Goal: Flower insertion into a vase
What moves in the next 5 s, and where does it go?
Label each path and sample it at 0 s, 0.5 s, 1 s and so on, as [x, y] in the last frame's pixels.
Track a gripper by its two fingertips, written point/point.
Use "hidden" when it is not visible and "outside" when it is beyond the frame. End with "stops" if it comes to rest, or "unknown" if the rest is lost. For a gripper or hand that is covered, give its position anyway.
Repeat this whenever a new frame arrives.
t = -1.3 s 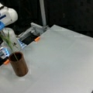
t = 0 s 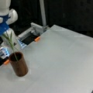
red tulip with green stem: [5, 37] [5, 38] [4, 39] [4, 39] [5, 41] [7, 42] [7, 42] [7, 42] [9, 40] [8, 41] [8, 41]
red tulip with green stem: [10, 42] [10, 42] [10, 42] [10, 42] [10, 42] [10, 42] [10, 42] [10, 42] [10, 42] [11, 41] [12, 41]
gripper: outside outside outside outside outside [4, 40]/[5, 39] [12, 49]/[12, 49] [13, 50]/[13, 50] [10, 52]/[15, 47] [8, 53]/[18, 45] [11, 50]/[22, 41]

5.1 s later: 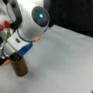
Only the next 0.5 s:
gripper: [13, 49]/[24, 40] [30, 41]/[40, 32]

